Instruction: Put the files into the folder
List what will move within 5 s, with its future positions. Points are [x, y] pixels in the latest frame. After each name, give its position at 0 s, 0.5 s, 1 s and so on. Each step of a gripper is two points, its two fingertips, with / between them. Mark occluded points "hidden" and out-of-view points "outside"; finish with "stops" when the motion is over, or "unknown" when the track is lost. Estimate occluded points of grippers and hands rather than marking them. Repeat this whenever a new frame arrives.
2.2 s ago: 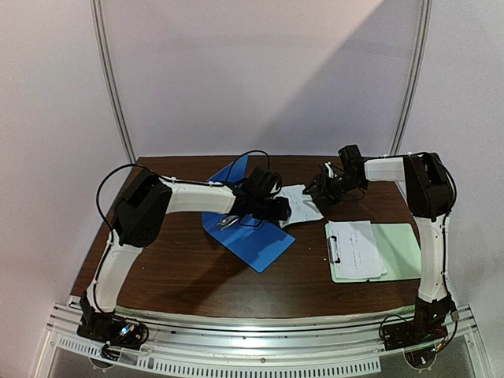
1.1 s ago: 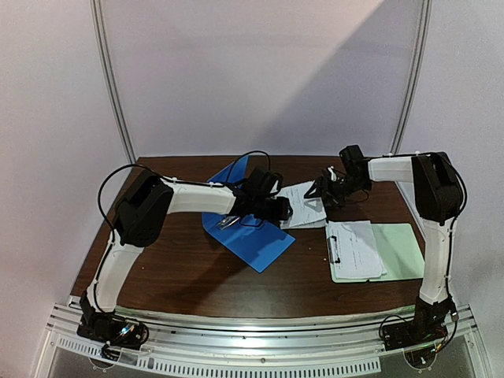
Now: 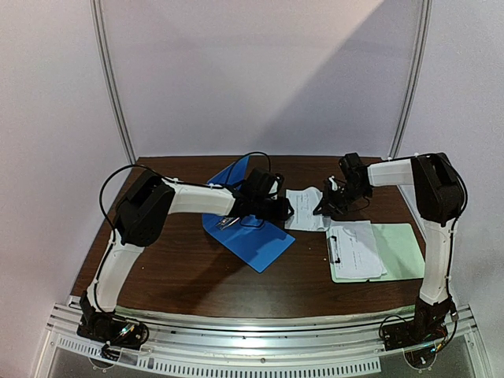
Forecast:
white handwritten paper sheets: [307, 210] [307, 207] [306, 203] [305, 200] [304, 198] [303, 198] [301, 196] [300, 193] [301, 181] [304, 177] [306, 181]
robot's left gripper: [282, 212]/[292, 212] [273, 212]/[290, 212] [270, 204]/[287, 201] [278, 198]/[290, 193] [285, 196]/[292, 191] [280, 203]/[289, 197] [287, 194]/[292, 188] [287, 193]/[288, 192] [287, 183]/[287, 183] [290, 176]/[290, 176] [291, 182]/[291, 182]
robot's right gripper: [314, 213]/[314, 214] [313, 204]/[313, 204] [313, 198]/[313, 198] [312, 195]/[312, 195] [309, 194]/[309, 195] [310, 191]/[310, 191] [310, 192]/[310, 192] [310, 194]/[312, 197] [313, 202]/[324, 218] [319, 186]/[322, 200] [321, 178]/[321, 181]

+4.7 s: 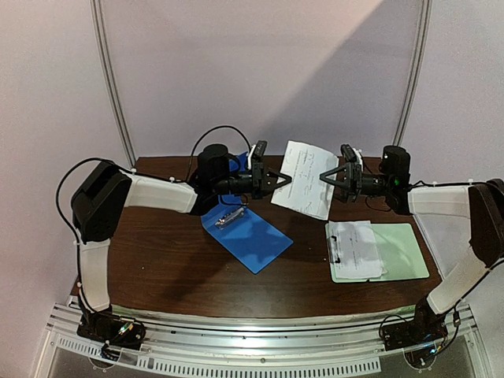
white handwritten paper sheets: [306, 180] [307, 182] [316, 207] [318, 215] [318, 218] [318, 218] [318, 220] [302, 222] [282, 224] [272, 228] [270, 230]
robot's left gripper: [291, 180]/[291, 180] [291, 183]/[291, 183] [266, 193]/[278, 192] [238, 197]/[252, 203] [223, 204]/[240, 215] [215, 209]/[235, 222] [220, 215]/[229, 220] [228, 216]/[230, 217] [233, 221]/[235, 221] [244, 231]/[246, 232] [245, 232]/[247, 233]
robot's right gripper: [321, 178]/[320, 188] [321, 183]/[321, 183] [325, 201]/[326, 201] [327, 210]/[327, 210] [327, 213]/[328, 214] [328, 214]/[328, 215] [327, 215]/[327, 215] [324, 217]/[325, 217] [292, 217]/[292, 218] [279, 224]/[280, 224] [280, 228]/[280, 228]

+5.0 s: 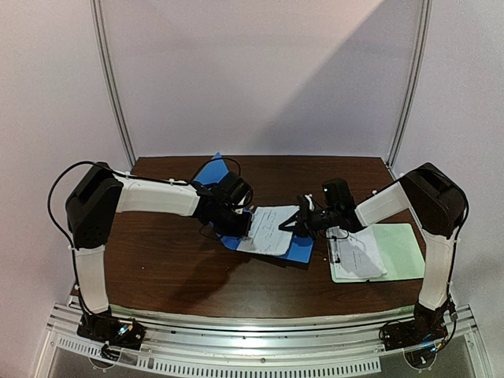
white handwritten paper sheets: [270, 230] [270, 233] [269, 235] [267, 235] [268, 235] [269, 235] [269, 237] [270, 238] [266, 239] stops
robot's left gripper: [245, 232]/[247, 233] [245, 233]/[247, 233] [244, 233]/[249, 233] [245, 233]/[251, 234] [245, 233]/[252, 234] [245, 233]/[252, 234] [245, 233]/[252, 234] [245, 233]/[252, 234] [245, 216]/[258, 217] [241, 207]/[254, 207] [234, 197]/[247, 198]
robot's right gripper: [280, 228]/[280, 228] [280, 232]/[280, 232] [279, 233]/[279, 234] [279, 235]/[281, 237] [275, 232]/[279, 236] [275, 227]/[285, 236] [278, 227]/[294, 237] [285, 228]/[304, 235] [275, 208]/[291, 215] [257, 192]/[267, 201] [251, 195]/[260, 204]

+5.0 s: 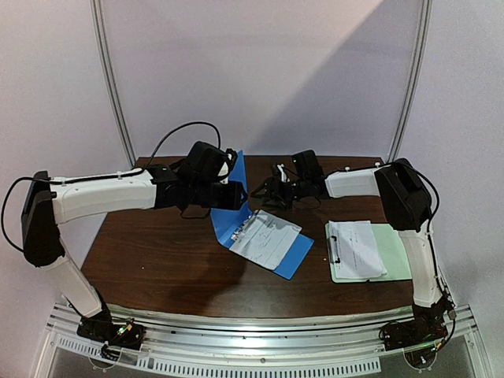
white handwritten paper sheets: [265, 239] [265, 239] [264, 240] [264, 241] [263, 241] [263, 241] [263, 241] [261, 242] [259, 243] stops
blue clip folder: [254, 224] [253, 224] [252, 225] [252, 225] [251, 225] [251, 225] [250, 224] [249, 224] [247, 223] [245, 222] [241, 220]
robot's left gripper: [234, 197]/[247, 198] [230, 196]/[243, 197] [228, 199]/[241, 200] [227, 201]/[239, 203] [227, 200]/[239, 201] [226, 200]/[238, 201] [225, 200]/[237, 201] [221, 196]/[232, 196] [216, 198]/[227, 198] [217, 204]/[228, 204] [213, 210]/[229, 210]
robot's right gripper: [251, 196]/[260, 204] [251, 201]/[259, 209] [250, 200]/[259, 208] [249, 200]/[256, 209] [248, 200]/[255, 209] [243, 195]/[250, 205] [234, 202]/[241, 211] [230, 206]/[238, 215] [233, 216]/[239, 221] [234, 220]/[240, 225] [236, 219]/[243, 224]

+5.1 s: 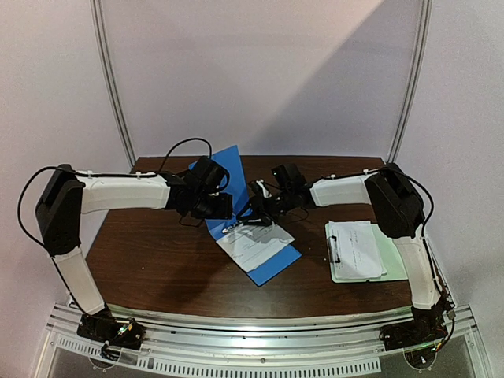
robot's left gripper: [213, 210]/[231, 210] [215, 208]/[232, 208] [218, 207]/[231, 206] [224, 209]/[230, 209] [227, 207]/[229, 206] [229, 207]/[229, 207] [224, 214]/[224, 214] [223, 218]/[223, 218] [222, 222]/[222, 222] stops
robot's right gripper: [237, 219]/[243, 223] [241, 220]/[247, 223] [240, 213]/[245, 216] [242, 216]/[246, 218] [245, 222]/[248, 224] stops

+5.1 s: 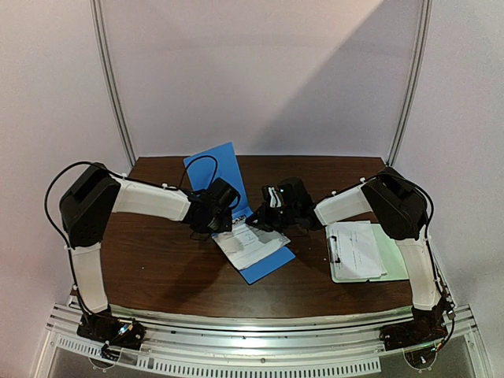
white handwritten paper sheets: [250, 244] [250, 244] [250, 244] [250, 244] [250, 244] [251, 244] [254, 244] [254, 243] [253, 242] [247, 235] [235, 220]
blue clip folder: [235, 215] [235, 215] [236, 215] [238, 217] [240, 220] [242, 221] [246, 221] [246, 221] [245, 220] [237, 214] [224, 203]
robot's left gripper: [219, 224]/[219, 224] [219, 223]/[219, 223] [214, 226]/[215, 226] [212, 223]/[218, 224] [186, 213]/[208, 213] [176, 203]/[203, 207] [181, 194]/[209, 204] [193, 182]/[217, 194] [209, 181]/[219, 188] [203, 178]/[204, 179] [186, 176]/[186, 176]
robot's right gripper: [248, 223]/[250, 224] [248, 223]/[250, 223] [248, 223]/[250, 223] [248, 222]/[250, 223] [246, 220]/[250, 222] [246, 220]/[251, 222] [249, 220]/[257, 223] [254, 215]/[263, 218] [269, 216]/[280, 218] [278, 215]/[288, 218] [282, 212]/[293, 215]

